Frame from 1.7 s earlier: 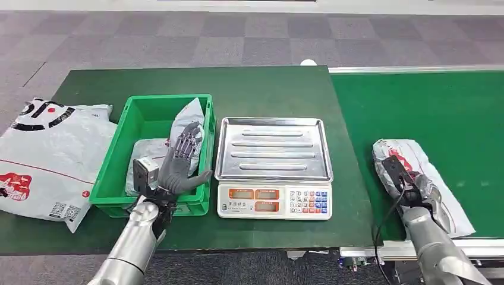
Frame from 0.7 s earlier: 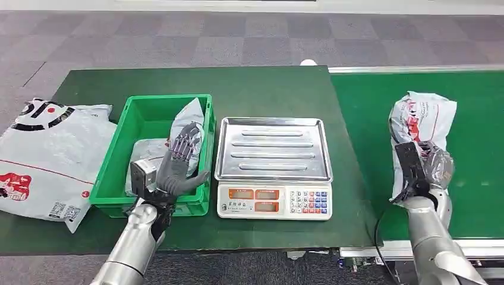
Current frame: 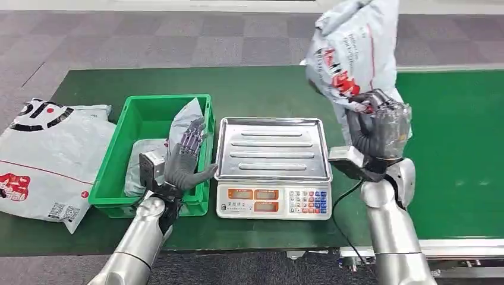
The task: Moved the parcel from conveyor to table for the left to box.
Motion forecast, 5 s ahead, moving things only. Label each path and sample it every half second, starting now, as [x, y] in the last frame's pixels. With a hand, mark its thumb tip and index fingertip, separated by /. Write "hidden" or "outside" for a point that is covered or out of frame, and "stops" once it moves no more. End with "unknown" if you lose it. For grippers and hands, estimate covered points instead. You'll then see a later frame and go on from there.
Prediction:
white mailer parcel with red logo and QR codes: [358, 67] [332, 93] [306, 120] [285, 138] [272, 143] [267, 147] [268, 149] [272, 151] [271, 151] [265, 148] [257, 145]
left robot hand: [216, 166]/[202, 118] [214, 168]/[201, 120] [212, 170]/[199, 122] [211, 171]/[198, 123] [210, 172]/[197, 123] [209, 173]/[195, 124] [207, 173]/[194, 124] [214, 173]/[199, 124] [239, 177]/[227, 128] [272, 191]/[275, 146] [284, 188]/[288, 147]
right robot hand: [349, 113]/[350, 98] [324, 129]/[325, 114] [300, 145]/[300, 129] [282, 156]/[280, 140] [273, 159]/[271, 143] [261, 165]/[256, 134] [259, 167]/[255, 118] [289, 144]/[309, 86] [321, 118]/[369, 63] [319, 120]/[366, 66] [316, 124]/[363, 72]

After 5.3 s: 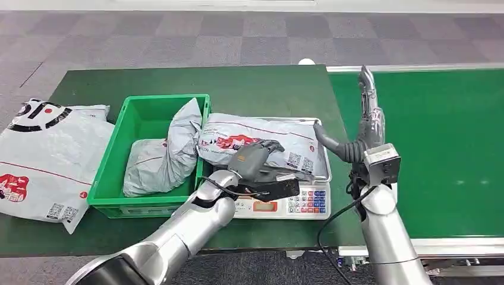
white mailer parcel with red logo and QR codes: [257, 145] [256, 150] [259, 152] [261, 153] [261, 153] [259, 152] [256, 151] [252, 145] [246, 139] [195, 114] [171, 141]
left robot hand: [277, 175]/[283, 149] [270, 172]/[276, 154] [273, 162]/[264, 121] [278, 168]/[272, 117] [284, 191]/[295, 146] [282, 194]/[293, 157] [276, 184]/[284, 161] [269, 168]/[280, 146] [255, 165]/[272, 139] [209, 145]/[218, 111] [200, 148]/[196, 123]
right robot hand: [316, 124]/[362, 73] [317, 127]/[363, 75] [317, 127]/[362, 74] [316, 127]/[361, 74] [315, 129]/[359, 75] [315, 132]/[359, 77] [314, 133]/[359, 78] [315, 130]/[361, 75] [318, 133]/[361, 79] stops

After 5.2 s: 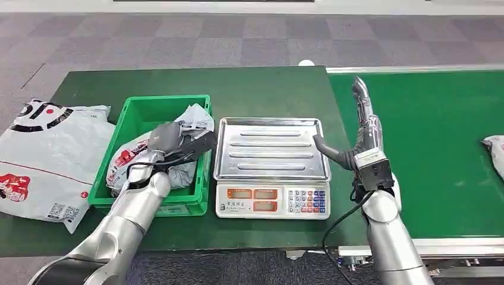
crumpled white mailer parcel with faded red print: [503, 186] [503, 187] [503, 186] [503, 186] [503, 186] [503, 186] [502, 186] [498, 186] [495, 186] [491, 186] [487, 186]
left robot hand: [197, 150]/[187, 128] [187, 135]/[162, 109] [165, 124]/[111, 91] [217, 160]/[195, 106] [235, 175]/[222, 117] [229, 172]/[214, 113] [226, 172]/[212, 112] [229, 182]/[222, 124] [228, 185]/[225, 128] stops
right robot hand: [316, 137]/[357, 82] [313, 136]/[354, 81] [316, 134]/[354, 80] [326, 132]/[366, 90] [323, 148]/[361, 113] [313, 153]/[346, 120] [311, 154]/[344, 123] [309, 150]/[341, 120] stops

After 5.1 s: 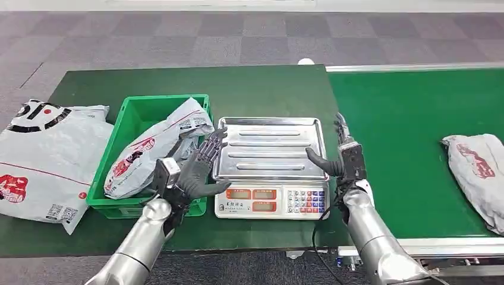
crumpled white mailer parcel with faded red print: [486, 186] [482, 186] [478, 186] [474, 186] [470, 186] [465, 186] [461, 186] [458, 186] [454, 186] [450, 186] [446, 187]

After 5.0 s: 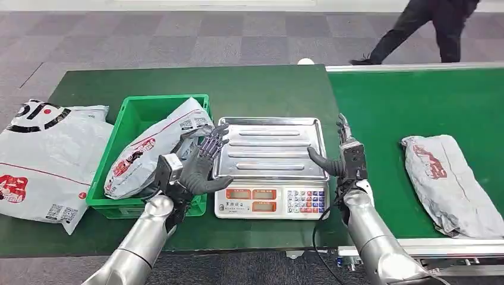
crumpled white mailer parcel with faded red print: [446, 187] [443, 187] [439, 187] [435, 187] [431, 187] [427, 187] [422, 187] [416, 187] [411, 186] [407, 186] [403, 186]
left robot hand: [232, 179]/[228, 124] [231, 182]/[226, 126] [230, 184]/[225, 128] [231, 184]/[226, 130] [231, 185]/[227, 131] [232, 185]/[228, 131] [231, 185]/[227, 131] [231, 185]/[227, 131] [230, 184]/[225, 131] [228, 183]/[223, 131] [226, 182]/[220, 131]
right robot hand: [309, 147]/[340, 120] [363, 132]/[411, 106] [402, 132]/[455, 113] [413, 151]/[452, 142] [412, 171]/[439, 169] [408, 175]/[433, 169] [405, 174]/[428, 168] [402, 173]/[423, 167] [396, 181]/[416, 171] [389, 192]/[408, 176] [382, 203]/[400, 181]

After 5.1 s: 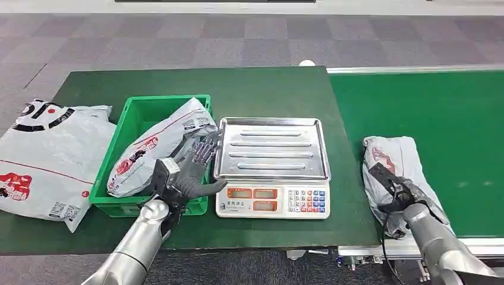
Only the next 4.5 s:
crumpled white mailer parcel with faded red print: [402, 186] [400, 184] [410, 157] [435, 69] [344, 90] [267, 147] [264, 154] [264, 158] stops
left robot hand: [226, 182]/[220, 131] [226, 182]/[220, 131] [227, 183]/[221, 132] [232, 184]/[228, 131] [234, 182]/[230, 129] [231, 184]/[227, 131] [227, 181]/[218, 130] [206, 158]/[171, 113] [214, 157]/[178, 102] [267, 185]/[253, 122]
right robot hand: [380, 206]/[398, 182] [388, 201]/[404, 184] [397, 174]/[414, 159] [410, 105]/[443, 92] [332, 136]/[344, 114] [278, 169]/[276, 151] [269, 174]/[263, 146] [262, 176]/[258, 128] [289, 141]/[314, 92] [323, 119]/[369, 78]

